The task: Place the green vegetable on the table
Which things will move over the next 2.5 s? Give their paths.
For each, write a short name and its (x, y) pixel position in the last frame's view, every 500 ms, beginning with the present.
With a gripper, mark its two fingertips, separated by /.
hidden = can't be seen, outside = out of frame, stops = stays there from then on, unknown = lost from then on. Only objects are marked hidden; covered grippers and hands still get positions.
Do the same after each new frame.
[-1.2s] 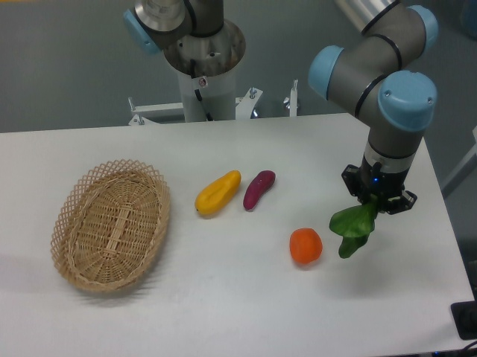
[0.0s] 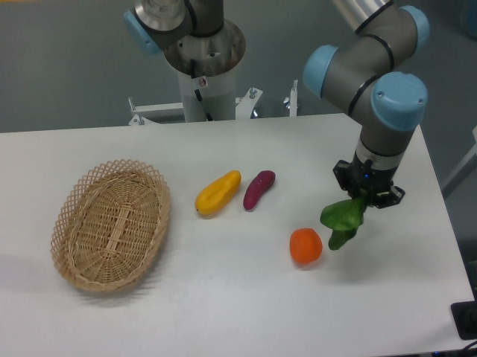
green leafy bok choy: (346, 218) (329, 201) (319, 186) (310, 197) stops
gripper: (365, 207)/(357, 202) (345, 190)/(338, 185) (340, 180)/(332, 174) (344, 185)/(314, 162) (361, 186)/(328, 163) (385, 192)/(349, 170)

